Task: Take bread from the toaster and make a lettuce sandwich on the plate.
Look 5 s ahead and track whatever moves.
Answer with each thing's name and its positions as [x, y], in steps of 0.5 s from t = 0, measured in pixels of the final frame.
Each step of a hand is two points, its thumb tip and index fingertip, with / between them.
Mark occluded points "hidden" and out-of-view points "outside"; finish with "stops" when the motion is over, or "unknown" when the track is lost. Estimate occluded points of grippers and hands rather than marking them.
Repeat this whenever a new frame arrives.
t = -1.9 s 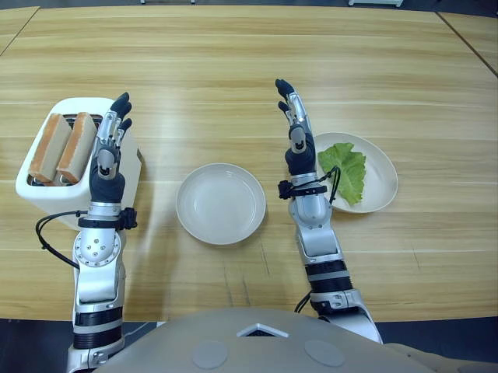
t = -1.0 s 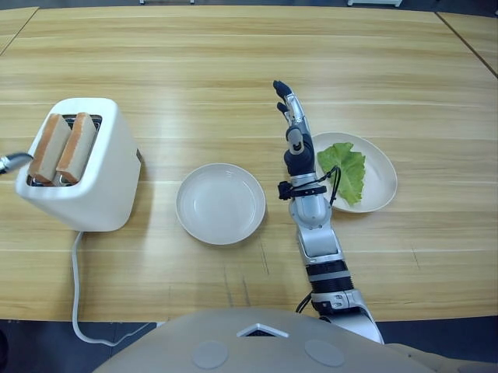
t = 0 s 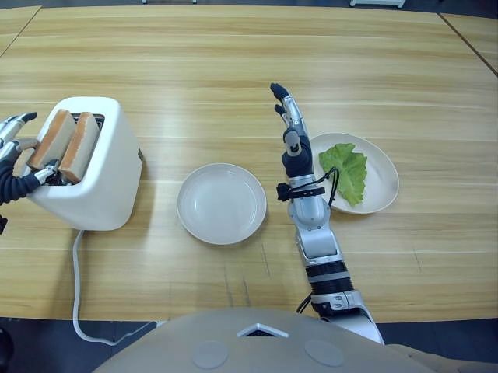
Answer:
white bread slice: [53, 143] [29, 110] [168, 164] [219, 197] [220, 199] stops
green lettuce leaf: [343, 170] [343, 170] [343, 170] [343, 170] [343, 170] [343, 170] [342, 168] [335, 157] [316, 157] [280, 173] [244, 188]
left robot hand: [57, 162]/[37, 114] [2, 118]/[0, 74] [161, 148]/[162, 105] [223, 175]/[223, 146] [214, 168]/[215, 138] [205, 162]/[207, 130] [200, 157]/[202, 125] [197, 156]/[200, 123] [182, 148]/[181, 110] [146, 131]/[138, 80] [111, 114]/[95, 50]
right robot hand: [294, 149]/[272, 84] [296, 150]/[277, 84] [320, 139]/[307, 67] [318, 138]/[306, 64] [324, 146]/[323, 89] [329, 155]/[341, 114] [331, 158]/[349, 130] [331, 146]/[339, 125] [314, 148]/[312, 127] [273, 170]/[258, 139] [231, 193]/[204, 150]

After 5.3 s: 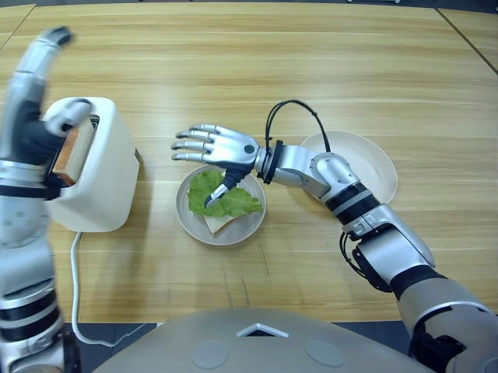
white bread slice: [221, 202] [221, 202] [221, 202] [221, 202] [221, 202] [221, 202] [221, 202] [222, 200] [223, 199] [222, 181] [221, 160]
white bread slice: [77, 150] [69, 140] [61, 130] [97, 133] [196, 172] [221, 192] [224, 197] [226, 196] [226, 195] [225, 178] [223, 157]
green lettuce leaf: [222, 197] [222, 197] [222, 197] [222, 197] [222, 197] [222, 197] [222, 197] [223, 196] [225, 195] [224, 178] [223, 158]
round grey plate: [221, 204] [221, 204] [221, 204] [221, 204] [221, 204] [221, 204] [221, 204] [222, 202] [223, 199] [222, 182] [221, 160]
left robot hand: [89, 104]/[69, 32] [73, 113]/[50, 51] [56, 122]/[31, 69] [86, 129]/[67, 81] [184, 160]/[188, 128] [209, 180]/[214, 156] [196, 158]/[195, 124] [195, 193]/[196, 170] [198, 244]/[203, 237] [172, 232]/[181, 196] [138, 204]/[152, 127]
right robot hand: [206, 206]/[172, 157] [212, 203]/[180, 151] [217, 199]/[188, 145] [241, 179]/[221, 120] [286, 139]/[284, 70] [289, 137]/[288, 67] [288, 141]/[286, 72] [278, 186]/[273, 142] [265, 241]/[257, 228] [268, 225]/[255, 194] [274, 193]/[256, 129]

